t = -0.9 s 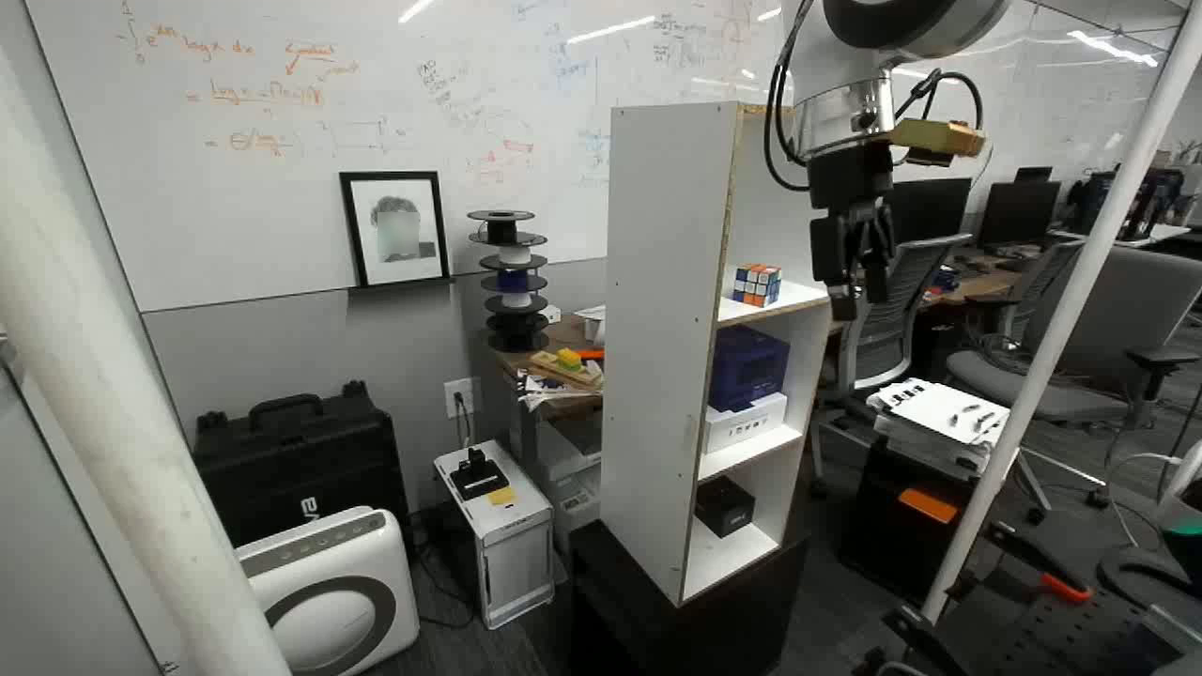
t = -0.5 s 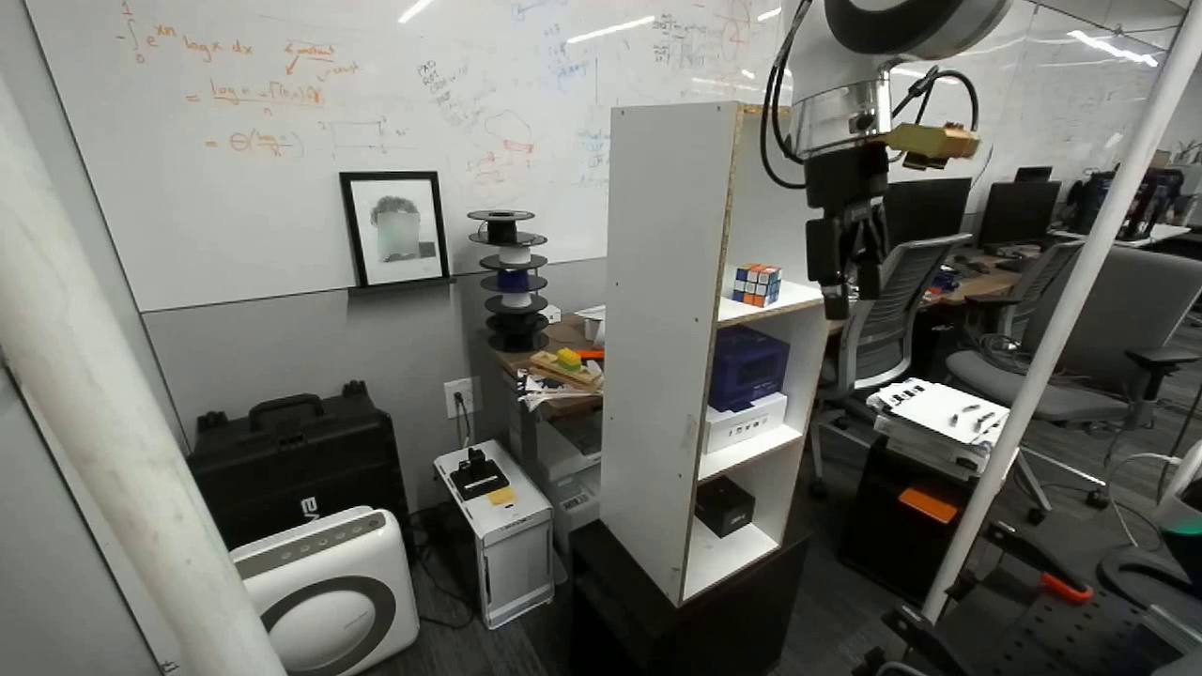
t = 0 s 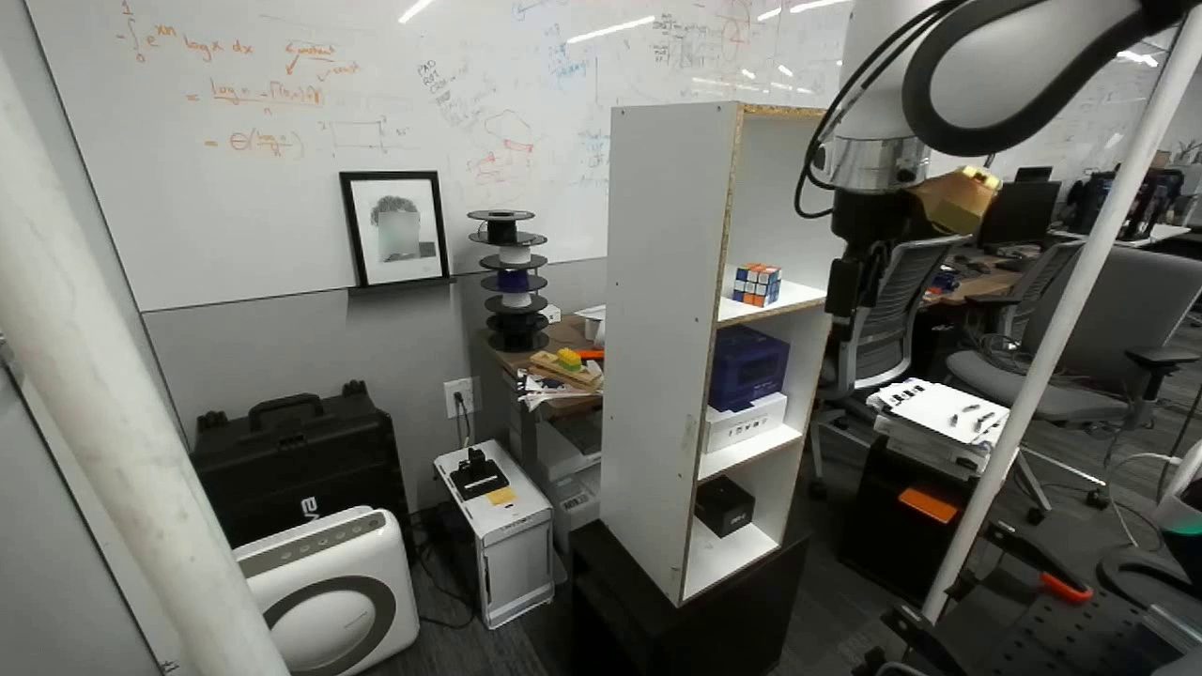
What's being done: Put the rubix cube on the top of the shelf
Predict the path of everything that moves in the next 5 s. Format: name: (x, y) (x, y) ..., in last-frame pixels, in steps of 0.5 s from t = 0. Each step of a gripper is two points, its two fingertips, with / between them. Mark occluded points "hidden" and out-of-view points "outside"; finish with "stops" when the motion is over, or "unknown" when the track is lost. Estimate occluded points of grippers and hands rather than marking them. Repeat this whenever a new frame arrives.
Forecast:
Rubik's cube: (757, 285) (757, 285) (757, 285) (757, 285) (757, 285) (756, 285) (755, 285) (753, 285) (786, 287) (823, 237) (823, 182)
gripper: (864, 307)/(842, 339) (884, 287)/(852, 301) (888, 269)/(866, 272) (848, 267)/(828, 272) (821, 278)/(795, 287) (789, 277)/(762, 285) (773, 278)/(746, 286) (760, 287)/(742, 292) (792, 292)/(771, 298) (840, 254)/(815, 257) (861, 115)/(828, 106)

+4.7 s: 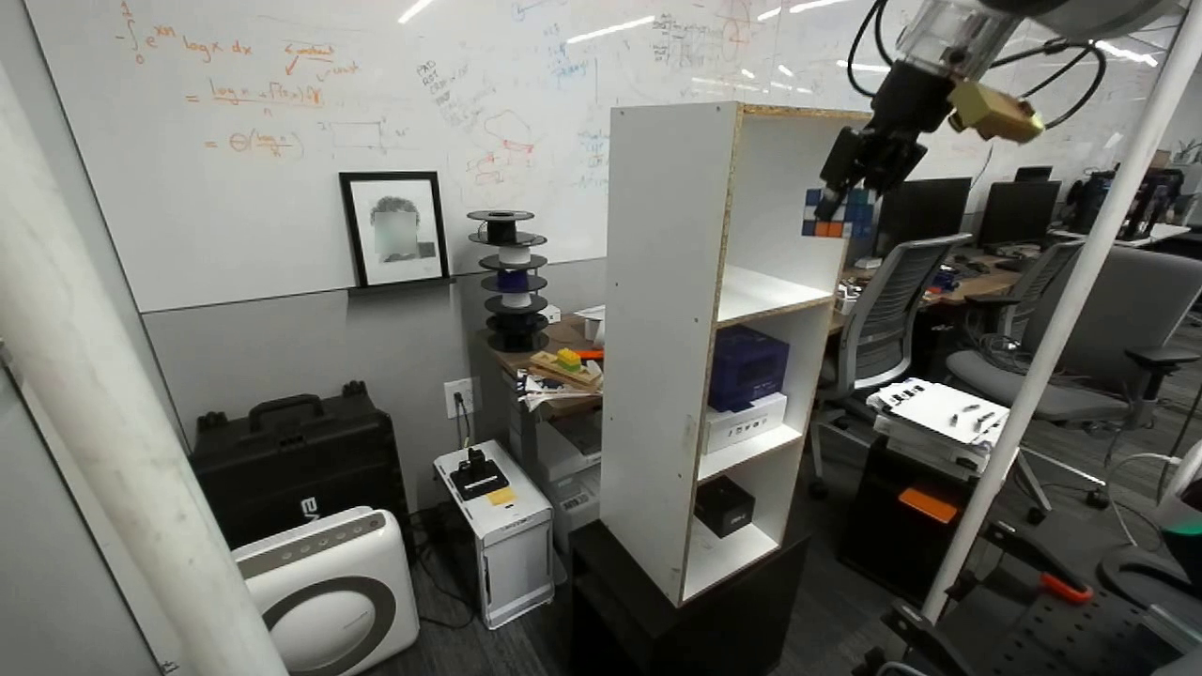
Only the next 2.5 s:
Rubik's cube: (836, 214) (817, 166) (798, 117) (783, 84) (778, 84) (772, 84)
gripper: (851, 216)/(823, 216) (860, 66)/(825, 54) (835, 51)/(799, 38) (790, 96)/(755, 87) (807, 69)/(750, 56) (919, 47)/(852, 37)

